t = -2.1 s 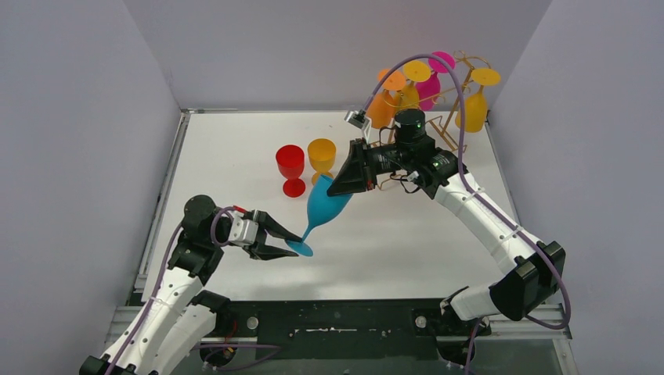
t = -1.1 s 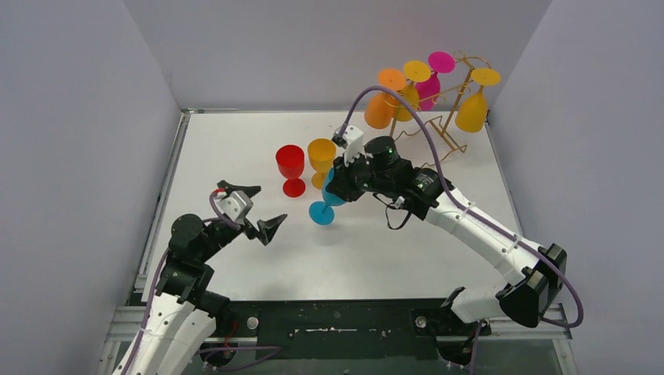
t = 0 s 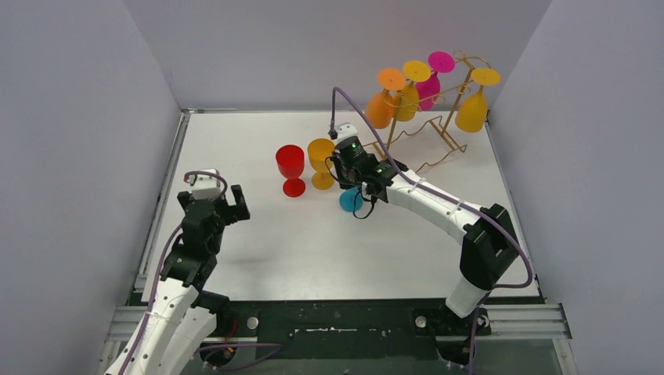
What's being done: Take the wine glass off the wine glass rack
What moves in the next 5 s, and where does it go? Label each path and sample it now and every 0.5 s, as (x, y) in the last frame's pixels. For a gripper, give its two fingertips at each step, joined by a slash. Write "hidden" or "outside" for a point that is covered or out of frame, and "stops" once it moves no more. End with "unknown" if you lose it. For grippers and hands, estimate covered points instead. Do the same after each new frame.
robot's right gripper: (341, 177)/(342, 177) (340, 174)/(340, 174) (333, 168)/(333, 168) (327, 169)/(336, 165) (334, 162)/(350, 156) (383, 167)/(414, 170) (457, 147)/(477, 166) (477, 94)/(490, 114) (492, 89)/(496, 104) (493, 100)/(494, 112) (497, 89)/(498, 101)

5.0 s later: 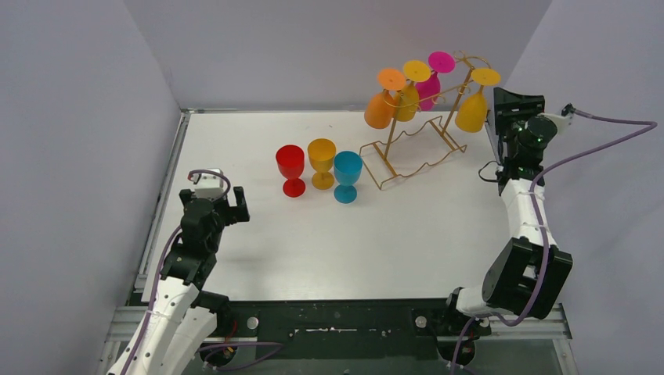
yellow wine glass: (474, 104) (474, 104) (474, 104) (474, 104) (476, 102) (480, 97) (484, 91) (487, 96) (489, 101) (489, 107) (490, 116)
robot's right gripper: (497, 89)/(498, 101) (494, 84)/(494, 93) (489, 86)/(489, 90) (491, 81)/(491, 87) (491, 81)/(491, 84) (491, 81)/(491, 81) (498, 77)/(498, 77) (500, 83)/(500, 83) (502, 87)/(502, 87) (499, 97)/(499, 97) (502, 101)/(502, 101)

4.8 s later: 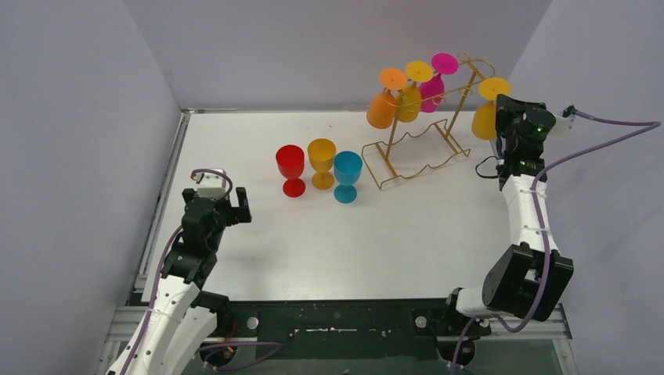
yellow wine glass: (489, 112) (491, 120) (456, 137) (420, 158) (376, 195) (342, 225) (326, 227) (324, 228) (324, 229) (324, 226) (320, 220)
robot's left gripper: (213, 199)/(245, 198) (214, 199)/(246, 198) (220, 201)/(251, 200) (258, 192)/(282, 198) (293, 206)/(303, 217) (318, 239)/(320, 245) (322, 244)/(322, 244) (321, 246)/(321, 246) stops
robot's right gripper: (501, 96)/(501, 96) (499, 107)/(499, 107) (478, 124)/(478, 124) (422, 152)/(422, 152) (377, 192)/(377, 192) (349, 229)/(349, 229) (335, 233)/(335, 233) (332, 238)/(333, 237) stops

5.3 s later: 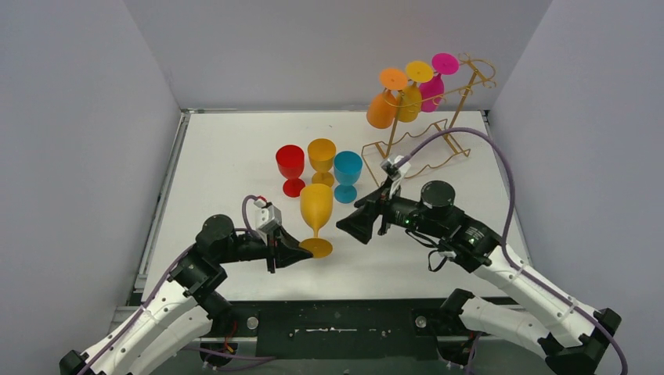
yellow wine glass: (316, 214) (318, 222) (320, 227) (317, 225) (316, 225) (317, 226) (317, 228) (318, 222) (316, 214) (305, 201) (289, 196)
robot's left gripper: (314, 253)/(314, 253) (307, 265)/(307, 265) (304, 268)/(304, 268) (299, 265)/(299, 265) (298, 262)/(298, 262) (297, 262)/(297, 262) (296, 264)/(296, 264) (292, 257)/(292, 271) (280, 230)/(291, 264) (221, 196)/(256, 197) (187, 206)/(217, 192)
robot's right gripper: (337, 222)/(353, 205) (349, 192)/(365, 184) (339, 195)/(344, 189) (333, 196)/(337, 191) (322, 210)/(324, 205) (323, 210)/(323, 209) (321, 211)/(321, 211) (318, 215)/(318, 214) (312, 212)/(312, 212) (300, 205)/(300, 205) (279, 202)/(279, 202)

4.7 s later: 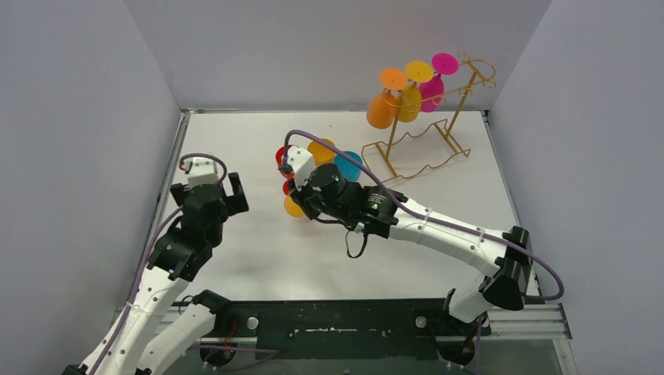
yellow wine glass: (297, 194) (282, 198) stops
orange wine glass: (385, 101) (385, 101) (385, 101) (385, 101) (385, 101) (385, 101) (385, 101) (391, 104) (397, 107) (404, 113) (407, 115)
yellow wine glass: (412, 93) (412, 93) (412, 93) (412, 93) (412, 93) (412, 93) (412, 93) (416, 95) (421, 97) (428, 102) (428, 104)
pink wine glass: (436, 85) (436, 85) (436, 85) (436, 85) (436, 85) (436, 85) (436, 85) (439, 86) (443, 87) (448, 90) (449, 90)
gold wire glass rack: (427, 129) (427, 129) (427, 129) (427, 129) (427, 129) (427, 129) (427, 129) (431, 131) (434, 133) (439, 135) (440, 136)
robot's left gripper: (203, 196)/(238, 190) (189, 209)/(218, 195) (186, 209)/(215, 194) (186, 208)/(216, 194) (194, 205)/(223, 193) (199, 204)/(228, 193) stops
robot's right gripper: (294, 199)/(294, 199) (270, 202)/(270, 202) (272, 203)/(275, 201) (265, 188)/(279, 176) (356, 148)/(386, 143) (415, 116)/(442, 129) (401, 103)/(425, 119) (400, 101)/(423, 117) (416, 105)/(439, 119) (436, 114)/(460, 127) (434, 96)/(454, 107)

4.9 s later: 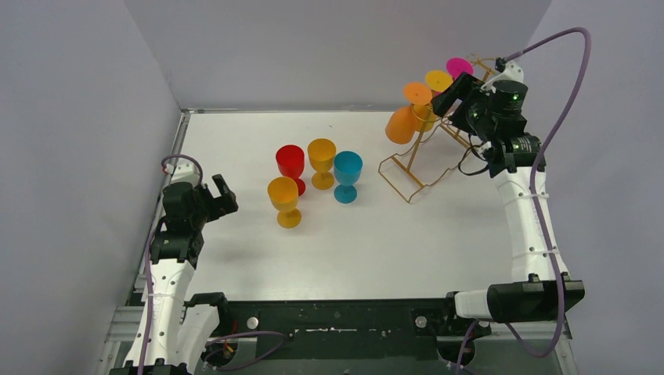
robot's right gripper: (435, 100)/(457, 112) (424, 89)/(436, 98) (422, 87)/(431, 95) (424, 90)/(430, 95) (428, 91)/(432, 95) (427, 90)/(431, 94) (423, 93)/(426, 96) (424, 92)/(425, 92) (423, 92)/(423, 92) (424, 88)/(425, 89) (428, 83)/(428, 83)

